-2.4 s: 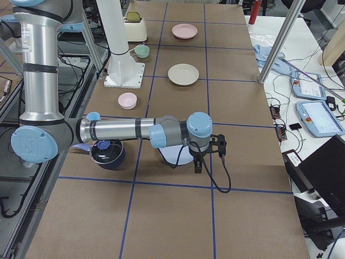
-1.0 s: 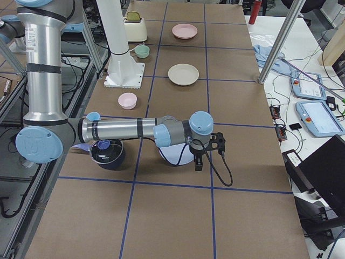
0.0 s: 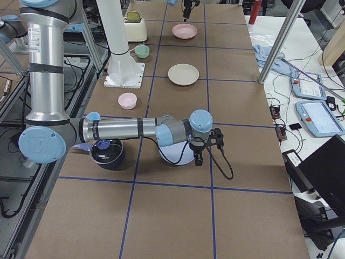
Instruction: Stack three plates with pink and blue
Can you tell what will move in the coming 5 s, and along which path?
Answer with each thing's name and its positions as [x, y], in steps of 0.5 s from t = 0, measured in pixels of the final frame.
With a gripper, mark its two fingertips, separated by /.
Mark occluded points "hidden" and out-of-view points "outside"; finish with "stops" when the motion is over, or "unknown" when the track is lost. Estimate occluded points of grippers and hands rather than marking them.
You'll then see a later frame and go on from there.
pink plate: [184, 31] [184, 31] [185, 31] [188, 32] [190, 33] [190, 42] [187, 61] [184, 69] [183, 71] stops
robot's left gripper: [187, 21]/[184, 24] [187, 24]/[184, 27] [186, 26]/[185, 28] [186, 27]/[186, 27] [189, 27]/[189, 27] [189, 40]/[189, 40] [184, 57]/[184, 57] [181, 62]/[181, 63] [180, 63]/[181, 63] [180, 56]/[182, 57] [184, 43]/[185, 43]

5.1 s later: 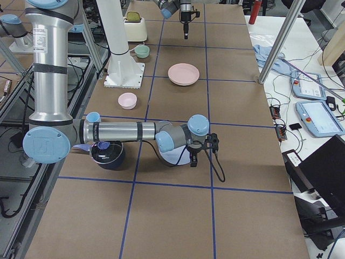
light blue plate: [179, 147] [179, 147] [179, 147] [179, 146] [183, 137] [186, 128] [186, 111] [184, 87] [183, 69] stops
robot's left gripper: [186, 40]/[186, 41] [187, 37]/[187, 37] [187, 37]/[187, 37] [187, 37]/[187, 37] [187, 36]/[187, 37] [187, 36]/[187, 37] stops
robot's right gripper: [192, 147]/[193, 163] [188, 153]/[187, 169] [185, 156]/[183, 171] [183, 159]/[182, 169] [181, 161]/[181, 162] [181, 150]/[181, 151] [191, 117]/[191, 118] [185, 90]/[185, 91] [176, 80]/[175, 81] stops

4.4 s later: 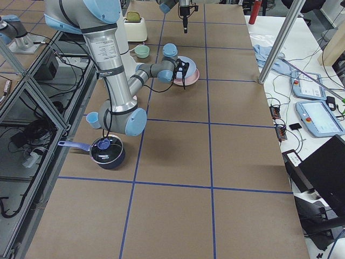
robot's left gripper: [186, 33]/[186, 34] [186, 34]/[186, 34] [186, 34]/[186, 34] [186, 33]/[186, 34] [188, 29]/[186, 31] [194, 19]/[190, 22] [200, 11]/[196, 14] [201, 9]/[197, 12] [201, 6]/[198, 10] stops
robot's right gripper: [175, 78]/[175, 79] [177, 78]/[177, 79] [178, 79]/[177, 81] [183, 77]/[179, 86] [189, 93]/[185, 104] [195, 123]/[193, 137] [195, 147]/[196, 164] [195, 149]/[197, 165] [195, 148]/[197, 164] [189, 146]/[190, 163] [188, 146]/[188, 162]

